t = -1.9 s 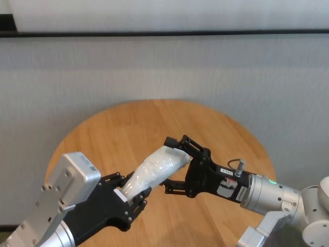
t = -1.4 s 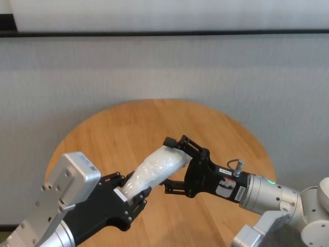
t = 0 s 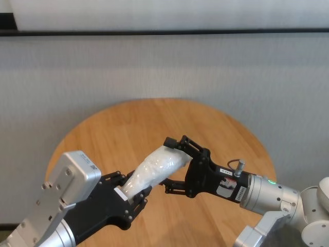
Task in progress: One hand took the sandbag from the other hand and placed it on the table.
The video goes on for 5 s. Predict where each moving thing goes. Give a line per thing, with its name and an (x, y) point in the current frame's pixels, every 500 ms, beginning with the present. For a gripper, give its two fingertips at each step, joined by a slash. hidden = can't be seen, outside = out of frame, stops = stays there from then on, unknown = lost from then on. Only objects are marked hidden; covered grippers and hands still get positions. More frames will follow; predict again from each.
left gripper: (135, 172)/(151, 187) (135, 172)/(151, 187) (135, 172)/(151, 187) (135, 172)/(151, 187) (136, 172)/(152, 187) (135, 171)/(153, 188) (135, 170)/(154, 189) (131, 166)/(158, 193) (129, 164)/(160, 196) (132, 165)/(163, 199) (105, 163)/(140, 196)
right gripper: (166, 141)/(159, 181) (163, 145)/(160, 175) stops

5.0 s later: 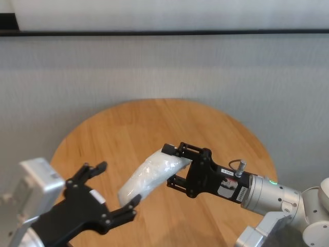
white plastic-wrapped sandbag: (153, 175) (153, 175) (154, 175) (155, 174) (163, 167) (200, 135) (229, 111) (227, 123) (229, 135) (231, 148) (232, 156)
right gripper: (163, 148)/(161, 173) (163, 148)/(161, 173) (164, 147)/(163, 173) (164, 147)/(164, 172) (172, 141)/(172, 165) (210, 116)/(207, 136) (245, 100)/(231, 119) (242, 113)/(228, 131) (243, 125)/(231, 144) (245, 137)/(234, 157) (245, 145)/(236, 166)

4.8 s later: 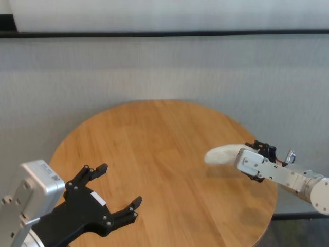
white plastic-wrapped sandbag: (232, 155) (231, 157) (230, 160) (229, 162) (230, 163) (230, 164) (229, 167) (228, 165) stops
right gripper: (246, 144)/(236, 165) (245, 146)/(235, 167) (244, 149)/(234, 168) (243, 151)/(233, 170) (243, 153)/(235, 172) (242, 154)/(235, 174) (241, 156)/(234, 177) (241, 154)/(232, 174) (240, 154)/(232, 175) (240, 154)/(232, 177) (241, 150)/(231, 180)

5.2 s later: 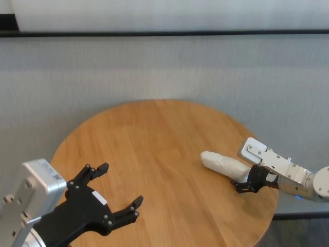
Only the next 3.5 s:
left gripper: (107, 164)/(142, 197) (107, 164)/(142, 197) (107, 164)/(142, 196) (106, 161)/(141, 193) (97, 153)/(133, 181) (82, 147)/(120, 170) (78, 145)/(114, 168) (80, 146)/(115, 169)
right gripper: (242, 149)/(231, 181) (242, 149)/(231, 181) (243, 146)/(228, 178) (240, 132)/(222, 160) (231, 115)/(208, 143) (220, 116)/(195, 145) (211, 125)/(186, 155) (215, 129)/(190, 161)

